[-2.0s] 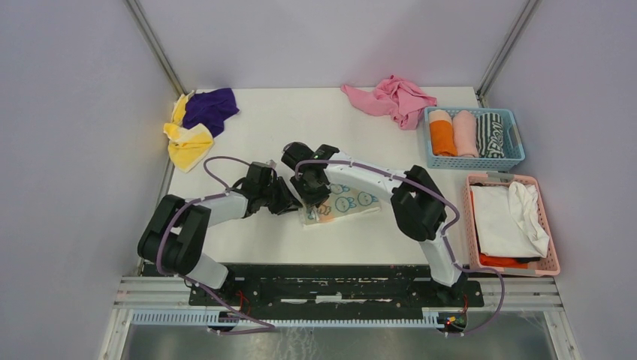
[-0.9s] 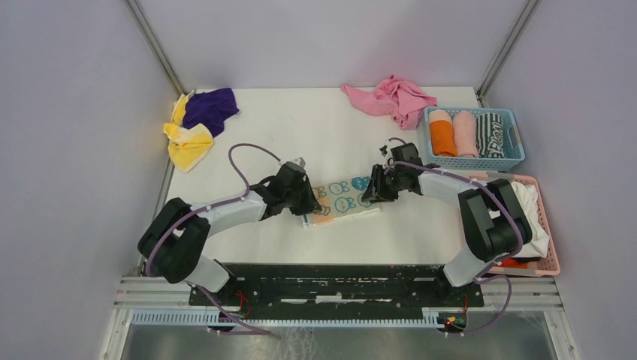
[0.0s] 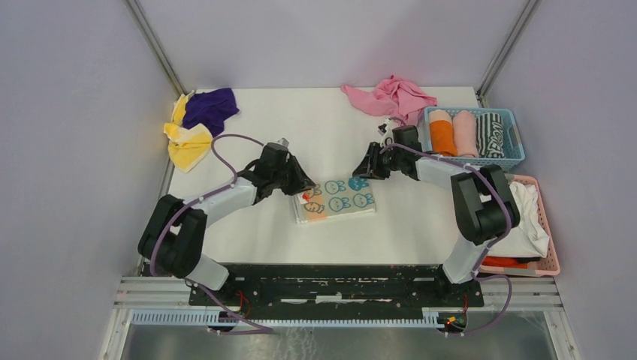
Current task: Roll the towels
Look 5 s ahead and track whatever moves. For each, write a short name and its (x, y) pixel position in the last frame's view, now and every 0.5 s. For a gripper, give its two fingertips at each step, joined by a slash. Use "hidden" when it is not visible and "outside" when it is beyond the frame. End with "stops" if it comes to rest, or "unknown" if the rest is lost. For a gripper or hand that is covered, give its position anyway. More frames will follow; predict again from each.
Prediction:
patterned orange and teal towel: (334, 200) (328, 201) (321, 203) (321, 200) (321, 196) (322, 195) (323, 193) (323, 193) (322, 197) (320, 201) (318, 202)
robot's left gripper: (310, 187)/(314, 185) (308, 182)/(316, 178) (291, 174)/(308, 168) (283, 210)/(299, 203) (307, 174)/(322, 169) (264, 177)/(286, 166) (263, 220)/(282, 205) (275, 226)/(292, 211) (284, 223)/(297, 209) (282, 218)/(283, 217) (268, 220)/(280, 206)
robot's right gripper: (354, 174)/(359, 176) (358, 197)/(364, 198) (350, 211)/(360, 209) (349, 220)/(359, 218) (319, 240)/(329, 236) (322, 230)/(332, 217) (322, 237)/(327, 224) (319, 228)/(319, 228) (315, 232)/(315, 232) (315, 236)/(315, 236) (309, 232)/(309, 232)

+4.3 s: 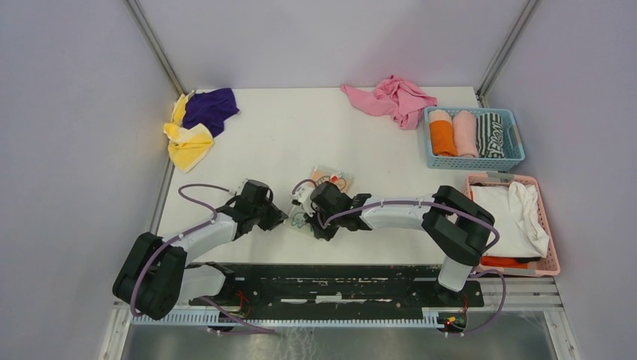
robot's left gripper: (283, 218)/(285, 215) (270, 221)/(282, 209) (267, 225)/(280, 211) (277, 219)/(289, 208) (285, 215)/(285, 214) (287, 214)/(287, 214) (287, 215)/(287, 215) (286, 215)/(286, 215) (271, 216)/(281, 204) (276, 224)/(286, 212) (285, 217)/(291, 210)
robot's right gripper: (316, 235)/(316, 235) (310, 232)/(310, 232) (308, 231)/(308, 231) (309, 230)/(309, 230) (311, 231)/(312, 231) (309, 243)/(316, 233) (307, 243)/(313, 230) (311, 236)/(311, 236) (303, 233)/(303, 233) stops

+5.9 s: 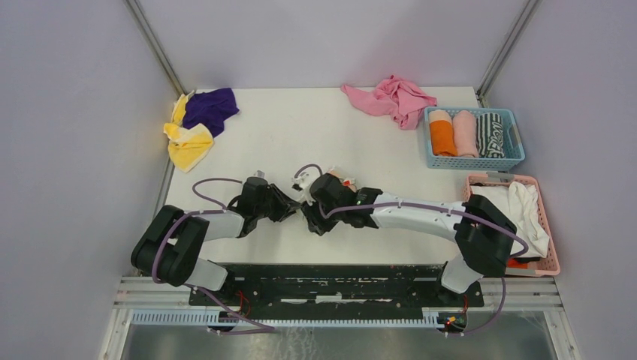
patterned orange and teal towel: (325, 198) (326, 197) (327, 197) (319, 210) (317, 216) (318, 216) (320, 216) (323, 212) (328, 207) stops
robot's left gripper: (297, 209)/(300, 206) (298, 209)/(301, 205) (298, 209)/(301, 205) (279, 219)/(290, 207) (278, 230)/(289, 218) (287, 222)/(298, 210) (296, 218)/(305, 209) stops
robot's right gripper: (311, 227)/(316, 222) (313, 230)/(318, 223) (314, 229)/(318, 224) (310, 236)/(310, 236) (309, 236)/(309, 236) (312, 238)/(312, 238) (314, 237)/(314, 237) (319, 230)/(327, 227) (308, 233)/(316, 223) (312, 235)/(318, 224) (314, 230)/(316, 228)

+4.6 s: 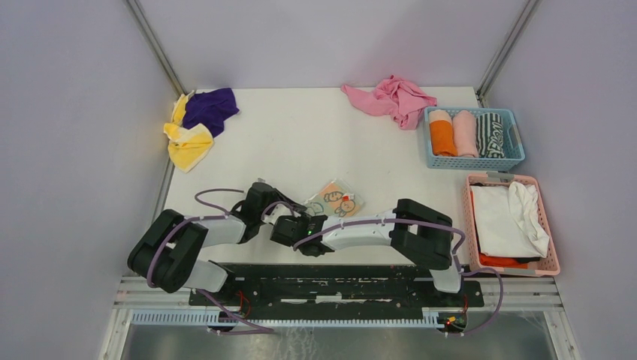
patterned orange and teal towel: (329, 206) (326, 205) (310, 230) (315, 223) (317, 222) (323, 220) (322, 218) (320, 218) (318, 218) stops
robot's left gripper: (301, 214)/(305, 208) (293, 220)/(300, 209) (277, 228)/(286, 213) (278, 236)/(288, 221) (291, 224)/(297, 215) (301, 219)/(303, 217) (299, 222)/(301, 220) (296, 224)/(298, 221) (294, 224)/(296, 222) (291, 225)/(294, 220) (278, 225)/(287, 209)
robot's right gripper: (312, 235)/(318, 225) (314, 231)/(315, 229) (298, 245)/(298, 244) (307, 235)/(307, 235) (309, 236)/(309, 236) (315, 234)/(319, 232) (310, 247)/(321, 230) (307, 246)/(316, 233) (313, 249)/(318, 239) (318, 239)/(318, 239) (314, 235)/(314, 235)

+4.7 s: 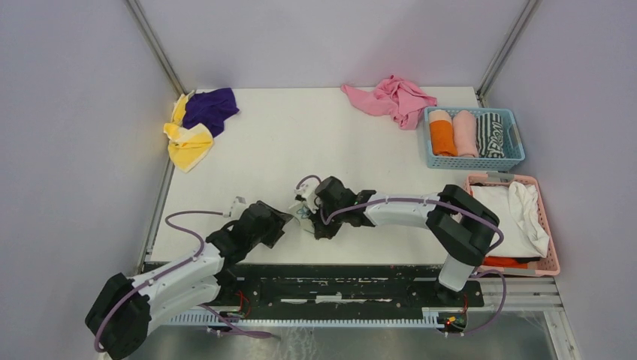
patterned orange and teal towel: (313, 215) (317, 213) (321, 212) (325, 211) (327, 208) (323, 209) (323, 208) (317, 209) (311, 215) stops
robot's left gripper: (282, 229)/(290, 215) (280, 224)/(290, 208) (291, 217)/(303, 203) (306, 208)/(314, 200) (312, 206)/(317, 201) (309, 209)/(313, 204) (307, 210)/(311, 205) (296, 215)/(303, 206) (279, 224)/(287, 209) (280, 230)/(290, 214) (292, 223)/(299, 213)
robot's right gripper: (317, 236)/(317, 236) (317, 234)/(317, 234) (323, 230)/(323, 230) (324, 230)/(324, 230) (334, 223)/(340, 221) (319, 230)/(328, 218) (320, 232)/(327, 220) (322, 225)/(322, 224) (313, 230)/(313, 230) (311, 234)/(311, 234) (314, 230)/(317, 231)

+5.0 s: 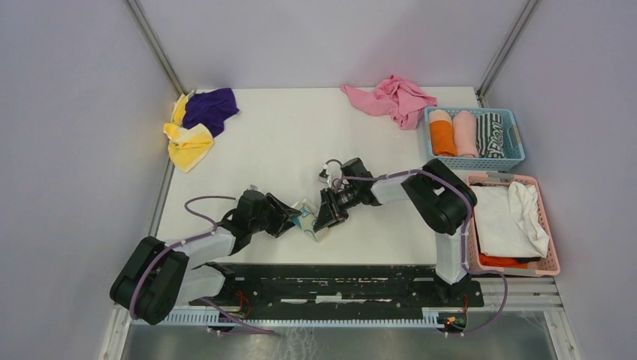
robot's left gripper: (293, 223)/(299, 213) (293, 223)/(300, 213) (294, 222)/(301, 212) (294, 221)/(302, 209) (286, 216)/(296, 200) (261, 201)/(274, 186) (283, 219)/(295, 205) (294, 211)/(304, 197) (304, 204)/(308, 197) stops
robot's right gripper: (315, 230)/(318, 230) (320, 232)/(331, 220) (310, 235)/(317, 217) (313, 225)/(318, 211) (312, 219)/(314, 214) (320, 218)/(323, 214) (319, 220)/(323, 217) (316, 221)/(320, 218) (315, 221)/(319, 218) (317, 231)/(329, 213) (318, 230)/(325, 215)

